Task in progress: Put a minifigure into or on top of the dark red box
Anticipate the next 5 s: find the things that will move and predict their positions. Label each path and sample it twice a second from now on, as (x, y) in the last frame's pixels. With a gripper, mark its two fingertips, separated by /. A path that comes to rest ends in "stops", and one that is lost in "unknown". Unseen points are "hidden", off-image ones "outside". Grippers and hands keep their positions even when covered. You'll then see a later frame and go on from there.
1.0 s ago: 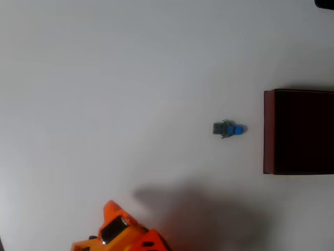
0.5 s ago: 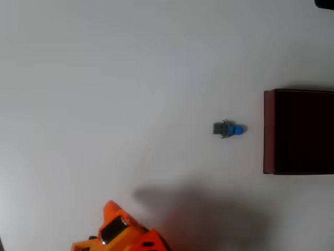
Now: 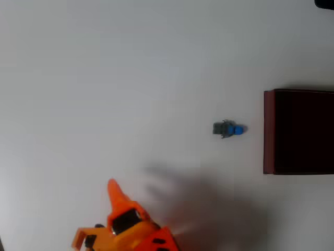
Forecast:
gray and blue minifigure: (228, 129) (228, 129) (228, 129) hidden (228, 129) (228, 130) (238, 129) hidden hidden (305, 129) (305, 129)
gripper: (126, 195)/(116, 183) (174, 164)/(166, 140) (210, 142)/(207, 114) (224, 140)/(222, 111) (238, 145)/(239, 117) (233, 146)/(233, 133) (235, 144)/(235, 139) (281, 138)/(283, 133) (312, 134)/(324, 121) (233, 125)/(234, 119) (134, 182)/(134, 182)

